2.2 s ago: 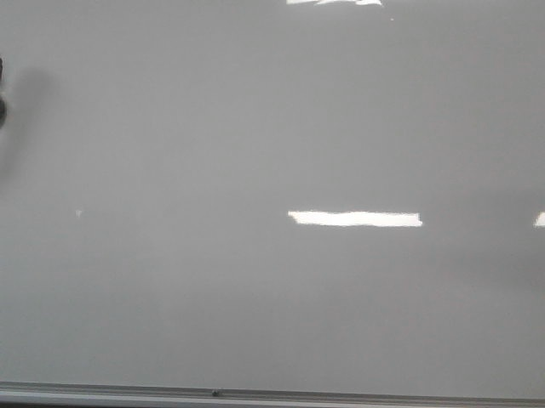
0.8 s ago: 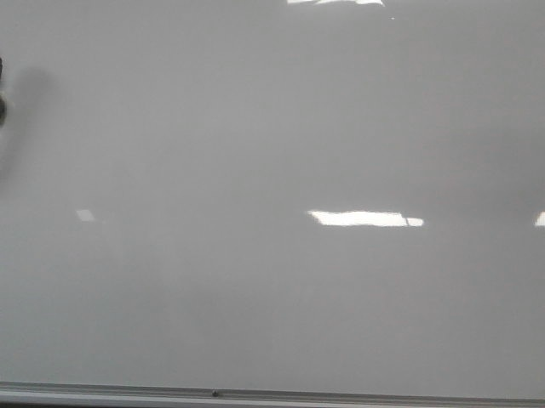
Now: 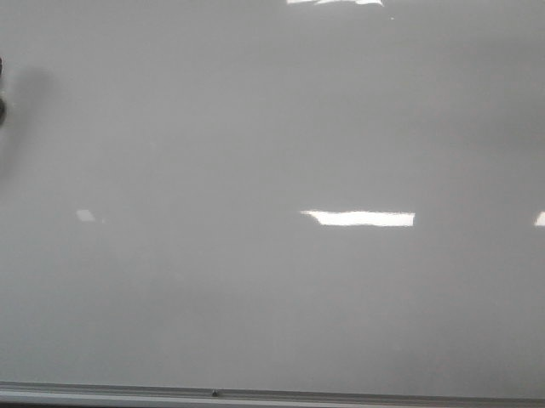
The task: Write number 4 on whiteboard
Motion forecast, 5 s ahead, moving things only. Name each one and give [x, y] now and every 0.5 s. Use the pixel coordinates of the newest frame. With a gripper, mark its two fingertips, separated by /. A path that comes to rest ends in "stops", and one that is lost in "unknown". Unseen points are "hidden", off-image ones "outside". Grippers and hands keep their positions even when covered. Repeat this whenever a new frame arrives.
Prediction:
black whiteboard marker with taped magnet: [2, 107] [2, 107] [2, 107] [2, 107] [2, 107] [2, 107] hidden hidden [27, 60] [116, 56] [178, 58]
robot's left gripper: outside outside outside outside outside outside outside outside outside [97, 83]/[98, 89] [161, 97]/[159, 105]

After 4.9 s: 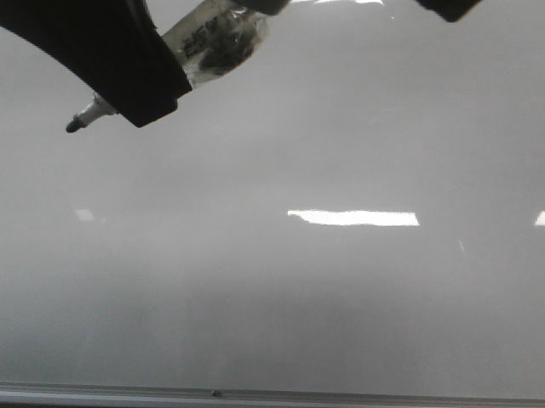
black whiteboard marker with taped magnet: [176, 58] [184, 58] [184, 61] [333, 41] [456, 21] [455, 18] [398, 28] [363, 40] [348, 60] [338, 88] [373, 72]
robot's left gripper: [153, 94]/[152, 102] [164, 96]/[162, 104] [163, 97]/[160, 106] outside outside outside stops
robot's right gripper: outside [270, 1]/outside [271, 0]/outside [385, 25]/[389, 19] outside outside [422, 5]/[443, 8] [386, 15]/[406, 16] [362, 62]/[381, 62] [369, 88]/[387, 87] [403, 73]/[422, 71]

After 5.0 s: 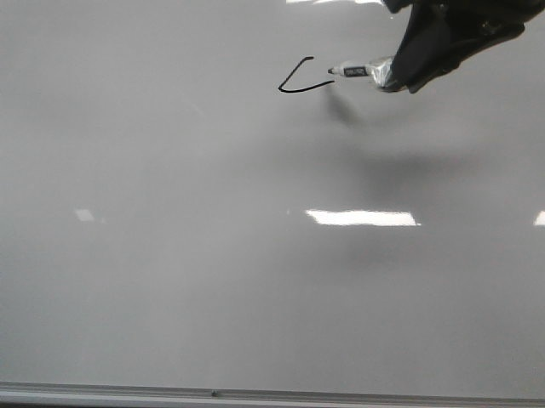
black whiteboard marker with taped magnet: [373, 71] [352, 65] [354, 115] [363, 82] [363, 67] [362, 65] [361, 66] [360, 66] hidden hidden hidden
robot's left gripper: outside outside outside outside outside [284, 73]/[304, 120] [289, 91]/[293, 104] [294, 88]/[298, 98] [184, 44]/[188, 54] outside outside
robot's right gripper: [403, 72]/[422, 70] [380, 66]/[398, 64] [388, 150]/[405, 147] [420, 72]/[432, 65] [479, 58]/[467, 52] [479, 57]/[466, 52] [486, 61]/[471, 55] [508, 69]/[464, 51] outside outside outside

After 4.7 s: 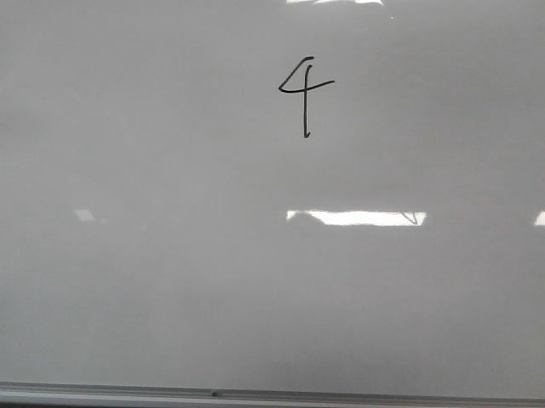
black whiteboard marker with taped magnet: hidden hidden [3, 90] [3, 130] stops

